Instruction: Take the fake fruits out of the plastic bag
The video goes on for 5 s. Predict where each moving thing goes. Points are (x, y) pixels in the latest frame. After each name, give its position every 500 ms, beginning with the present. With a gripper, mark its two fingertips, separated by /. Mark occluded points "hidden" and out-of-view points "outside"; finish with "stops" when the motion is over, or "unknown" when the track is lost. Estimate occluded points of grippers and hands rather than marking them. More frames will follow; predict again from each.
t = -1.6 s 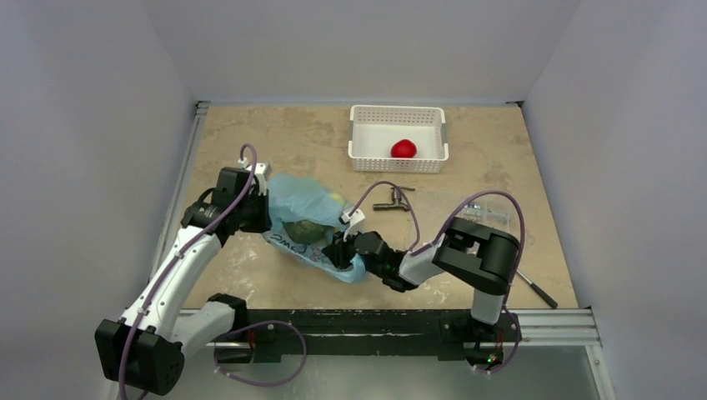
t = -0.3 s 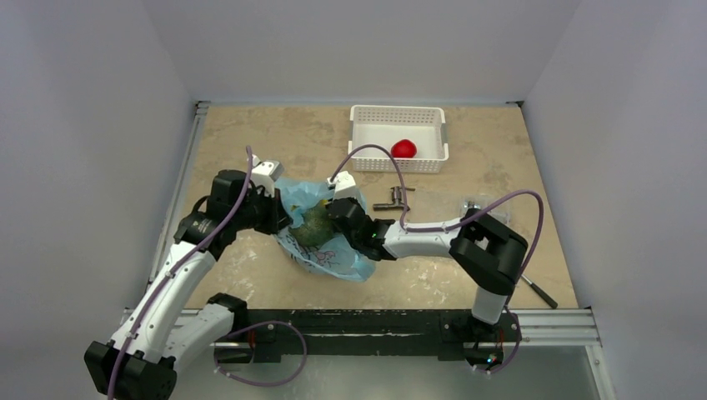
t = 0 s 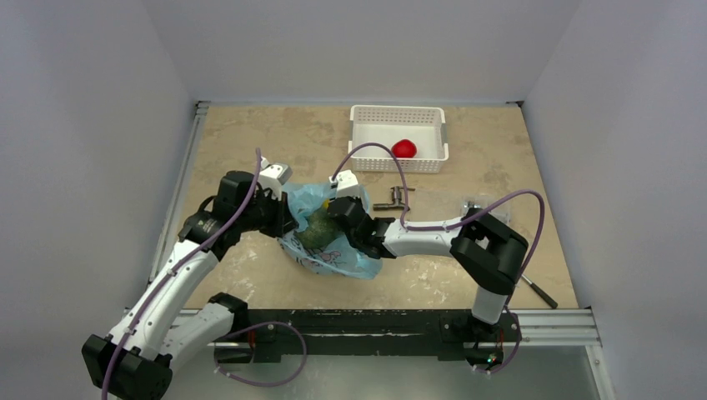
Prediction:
light blue plastic bag: (327, 230) (329, 230) (330, 231) (326, 232) (323, 233) (320, 233) (313, 231) (306, 229) stops
small green-yellow citrus fruit: (328, 206) hidden hidden hidden hidden hidden hidden hidden (295, 208) (297, 201) (358, 141)
large dark green melon: (318, 229) (317, 229) (315, 230) (313, 230) (311, 231) (307, 231) (298, 230) (289, 229) (283, 229) stops
robot's left gripper: (297, 224)/(298, 224) (299, 228)/(299, 228) (296, 232)/(297, 232) (292, 232)/(292, 233) (294, 233)/(295, 233) (295, 233)/(295, 233) (291, 232)/(292, 232) (271, 223)/(272, 223) (255, 220)/(256, 220) (259, 222)/(260, 222) (260, 222)/(261, 222)
robot's right gripper: (339, 207)/(346, 205) (339, 212)/(366, 204) (347, 208)/(357, 205) (323, 214)/(326, 213) (321, 202)/(328, 200) (319, 204)/(343, 197) (311, 197)/(329, 190) (304, 203)/(317, 197) (291, 215)/(303, 208) (291, 209)/(304, 202) (350, 138)/(366, 137)

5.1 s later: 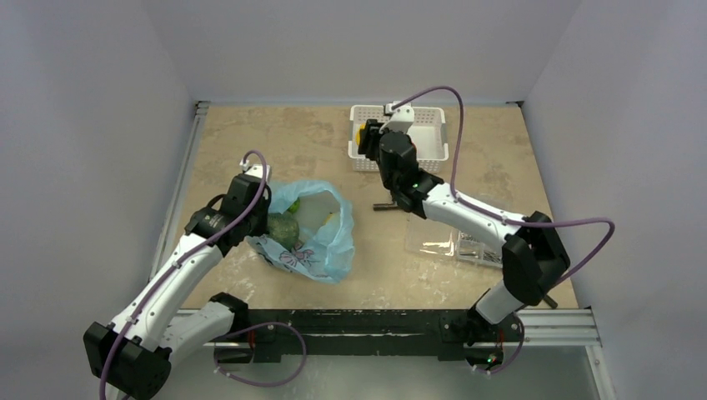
small green-yellow citrus fruit: (366, 136) hidden hidden hidden (390, 155) stops
robot's right gripper: (365, 131)/(382, 131) (408, 137)/(422, 137) (402, 147)/(431, 145) (340, 152)/(369, 146) (310, 212)/(321, 206) (304, 232)/(319, 222) (303, 235)/(312, 228) (301, 228)/(309, 223) (337, 236)/(347, 230) (334, 243)/(346, 237) (312, 232)/(325, 225)

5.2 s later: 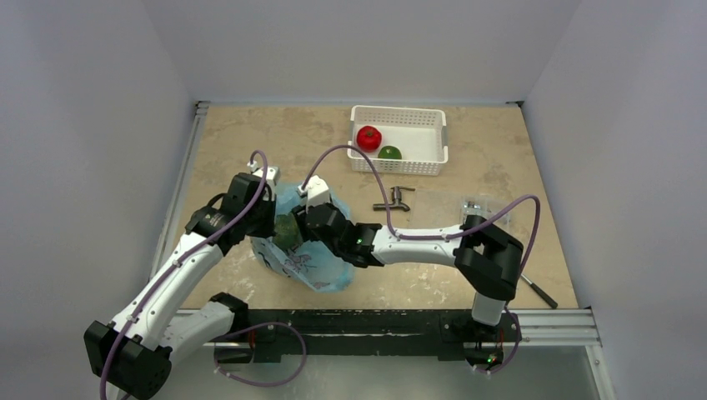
light blue plastic bag: (303, 238) (303, 238) (303, 235) (308, 229) (315, 231) (314, 234) (313, 235) (312, 236) (314, 233) (319, 222) (311, 228)
pale yellow pear: hidden hidden hidden (303, 204) (373, 129) (385, 130) (394, 132) (399, 131) stops
large dark green melon: (287, 231) (286, 231) (287, 230) (290, 226) (291, 228) (290, 233) (289, 235) (290, 235) (293, 232) (299, 222) hidden
robot's left gripper: (273, 226)/(274, 226) (273, 226)/(274, 226) (274, 226)/(274, 226) (280, 206)/(281, 206) (280, 203)/(280, 203) (277, 218)/(277, 219) (273, 217)/(274, 217) (272, 217)/(273, 217) (282, 215)/(283, 215) (292, 204)/(293, 204) (271, 224)/(272, 225)
robot's right gripper: (301, 219)/(315, 211) (294, 217)/(316, 203) (298, 226)/(317, 213) (291, 207)/(312, 192) (363, 117)/(386, 119) (376, 136)/(405, 134) (353, 149)/(385, 143) (303, 220)/(321, 204) (301, 242)/(316, 232) (301, 232)/(319, 224) (304, 235)/(329, 221)

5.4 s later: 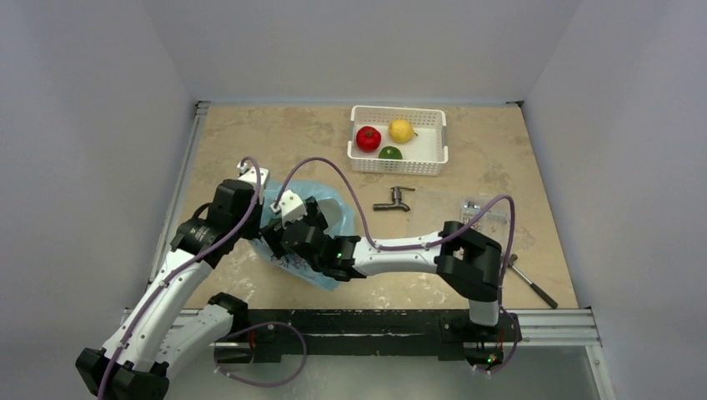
light blue plastic bag: (305, 233) (310, 229) (316, 224) (315, 223) (316, 222) (317, 222) (321, 223) (324, 224) (324, 226) (317, 221) (320, 219)
robot's left gripper: (257, 222)/(258, 223) (264, 222)/(265, 223) (266, 223)/(267, 223) (270, 223)/(271, 223) (270, 222)/(271, 223) (270, 222)/(271, 223) (268, 223)/(269, 224) (266, 217)/(282, 222) (254, 209)/(288, 217) (275, 201)/(276, 201) (289, 177)/(290, 178)
robot's right gripper: (274, 233)/(303, 212) (301, 224)/(324, 214) (314, 232)/(342, 220) (291, 209)/(317, 199) (294, 205)/(322, 196) (293, 200)/(319, 191) (322, 225)/(344, 219) (289, 216)/(310, 203) (290, 208)/(303, 200) (311, 221)/(320, 216) (308, 208)/(315, 205)

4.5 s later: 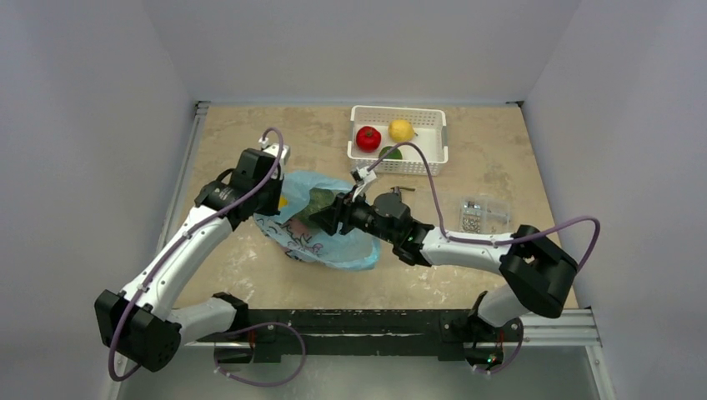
bright yellow lemon: (281, 203) hidden (284, 223) (276, 230) (277, 227) (291, 222) hidden (287, 198) (287, 194) (304, 220) (324, 186)
large dark green melon: (320, 208) (311, 214) (310, 219) (313, 211) (322, 206) (333, 209) (331, 213) (326, 215) (334, 208) hidden (318, 212)
robot's left gripper: (274, 203)/(276, 204) (286, 181)/(286, 182) (287, 219)/(288, 219) (268, 214)/(269, 214) (263, 210)/(264, 210) (263, 212)/(264, 212) (275, 210)/(276, 210) (275, 210)/(276, 210) (266, 210)/(267, 210) stops
robot's right gripper: (310, 217)/(320, 211) (308, 210)/(315, 208) (322, 227)/(334, 222) (297, 219)/(300, 217) (279, 216)/(286, 212) (311, 217)/(322, 213) (276, 222)/(296, 208) (283, 221)/(296, 212) (287, 213)/(299, 205) (302, 234)/(314, 226) (322, 211)/(336, 203)

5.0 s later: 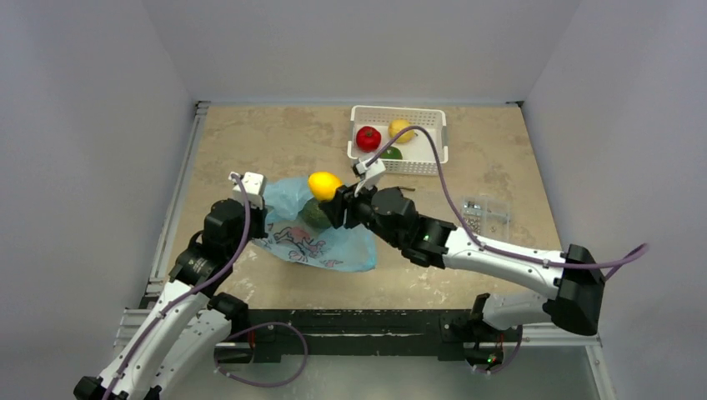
light blue plastic bag: (313, 225) (318, 225) (318, 225) (318, 225) (321, 210) (312, 224) (303, 237) (310, 235) stops
bright yellow lemon: (325, 186) (378, 119) hidden (394, 138) stops
large dark green melon: (318, 212) (322, 210) (324, 209) (324, 209) (322, 206) (318, 215) (311, 227) (304, 234) hidden hidden (305, 228)
robot's left gripper: (266, 209)/(267, 209) (267, 209)/(268, 210) (271, 211)/(272, 211) (272, 211)/(273, 211) (282, 179)/(282, 179) (283, 218)/(283, 218) (256, 234)/(257, 233) (258, 247)/(259, 247) (258, 247)/(272, 237) (250, 222)/(277, 219) (271, 215)/(289, 221)
robot's right gripper: (323, 201)/(337, 194) (377, 129)/(392, 131) (381, 145)/(408, 145) (349, 172)/(373, 165) (324, 210)/(335, 201) (320, 227)/(328, 221) (291, 249)/(299, 239) (302, 245)/(309, 240) (299, 241)/(306, 236) (293, 241)/(299, 237) (296, 246)/(301, 242)

